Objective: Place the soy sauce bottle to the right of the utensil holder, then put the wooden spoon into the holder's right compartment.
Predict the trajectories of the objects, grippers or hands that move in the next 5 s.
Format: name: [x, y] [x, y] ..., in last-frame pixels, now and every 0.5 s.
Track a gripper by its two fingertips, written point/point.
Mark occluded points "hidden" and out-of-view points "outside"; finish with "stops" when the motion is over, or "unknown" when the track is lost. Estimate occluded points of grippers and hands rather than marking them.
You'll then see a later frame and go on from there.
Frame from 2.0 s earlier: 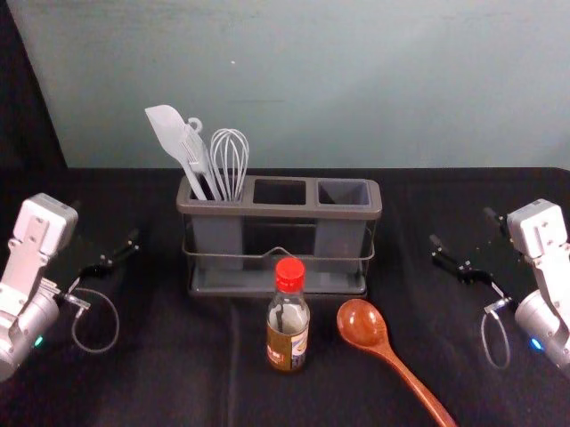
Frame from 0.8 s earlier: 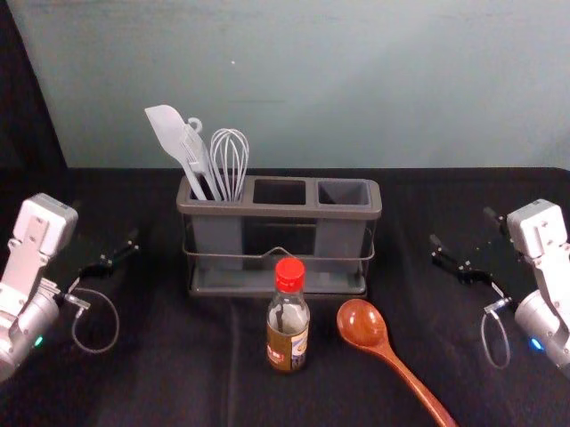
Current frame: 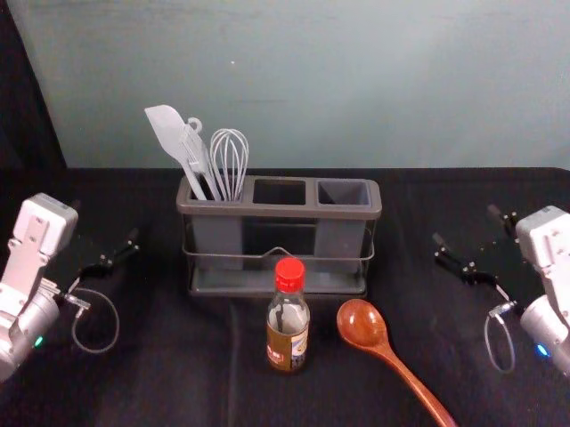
robot's right gripper: [436, 237]/[488, 208] [450, 253]/[507, 221] [380, 309]/[422, 263] [323, 314]/[358, 263] [295, 314]/[329, 260] [271, 305]/[305, 253] [265, 303]/[298, 252] [266, 303]/[299, 252] [269, 298]/[296, 256] [276, 286]/[290, 266] [276, 286]/[290, 266]

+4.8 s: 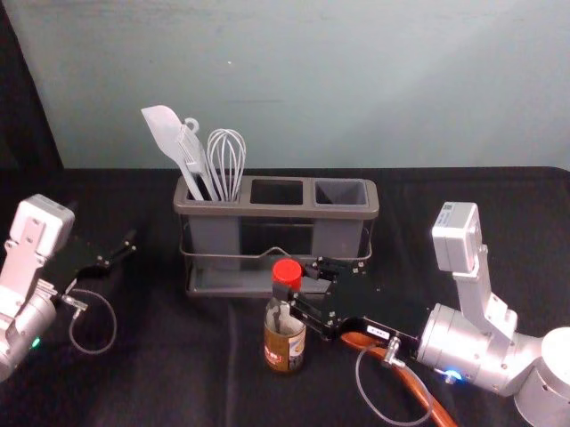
soy sauce bottle with red cap: [285, 318] [285, 318] [352, 323] [419, 329] [425, 292] [430, 256] [423, 243] [413, 237] [404, 231] stops
robot's right gripper: [276, 286]/[290, 266] [276, 287]/[289, 266] [314, 291]/[328, 270] [423, 294]/[439, 274] [456, 251]/[473, 235] [437, 216]/[453, 204] [420, 192]/[436, 180] [405, 192]/[421, 181] [403, 193]/[418, 183] [400, 191]/[416, 181] [397, 193]/[418, 179]

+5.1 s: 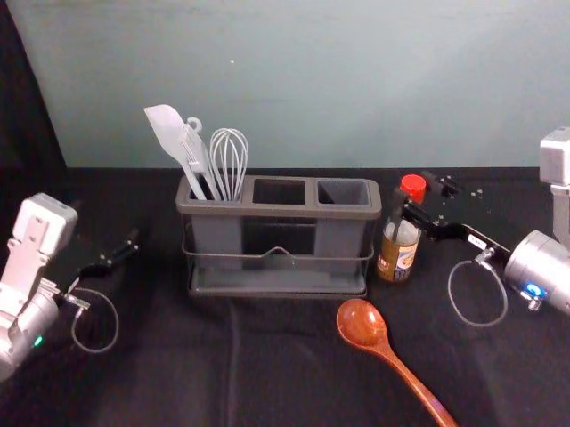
robot's right gripper: [395, 194]/[420, 177] [389, 200]/[428, 173] [409, 184]/[453, 157] [424, 195]/[473, 154] [374, 283]/[418, 239] [364, 365]/[405, 321] [361, 355]/[401, 317] [349, 348]/[388, 314] [338, 337]/[378, 304] [337, 335]/[376, 303] [334, 336]/[372, 305]

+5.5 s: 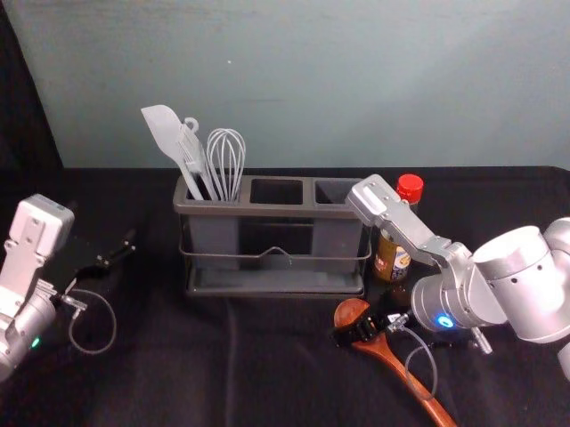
wooden spoon: [393, 360] [393, 360] [393, 360] [391, 361] [390, 361] [381, 326] [379, 255] [369, 186] [358, 117] [349, 100] [339, 97]
robot's right gripper: [333, 336]/[371, 304] [330, 339]/[367, 306] [330, 338]/[367, 305] [332, 335]/[364, 308] [331, 335]/[362, 308] [328, 287]/[360, 257] [330, 220]/[369, 181] [328, 150]/[372, 107] [318, 68]/[361, 31] [307, 40]/[348, 10] [294, 48]/[332, 20]

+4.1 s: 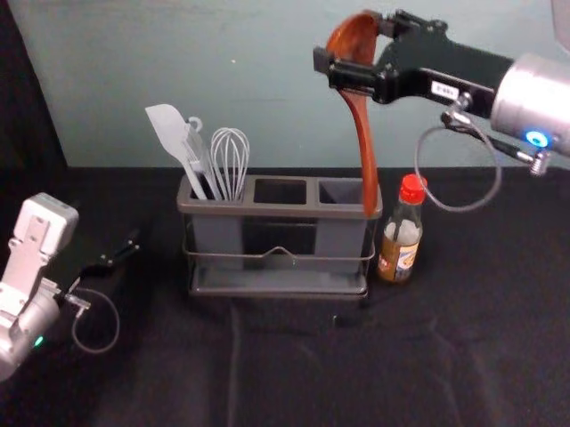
wooden spoon: [356, 103] [347, 100] [337, 96] [334, 101] [340, 118] [346, 135] [348, 156] [346, 175] [344, 188] [342, 193] [341, 194]
robot's right gripper: [315, 54]/[358, 18] [304, 42]/[344, 13] [293, 48]/[331, 20] [289, 58]/[327, 30] [305, 87]/[342, 58] [318, 101]/[356, 70] [323, 124]/[360, 93] [321, 146]/[356, 116] [321, 160]/[356, 133] [318, 165]/[352, 138] [317, 166]/[351, 140]

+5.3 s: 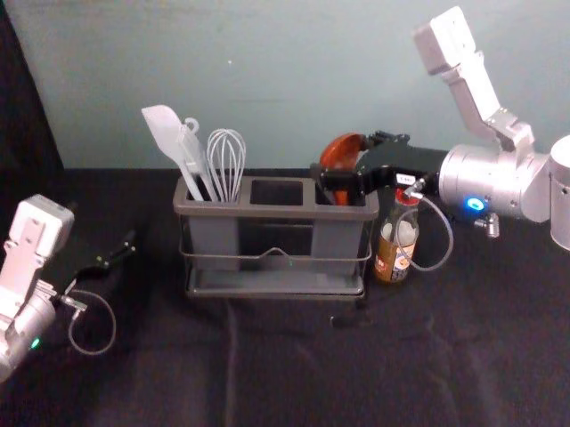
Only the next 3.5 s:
wooden spoon: [341, 194] [335, 193] [329, 192] stops
robot's right gripper: [316, 170]/[353, 140] [315, 170]/[355, 138] [315, 169]/[356, 137] [336, 188]/[383, 148] [380, 244]/[441, 212] [405, 288]/[466, 279] [402, 293]/[462, 284] [403, 293]/[462, 284]

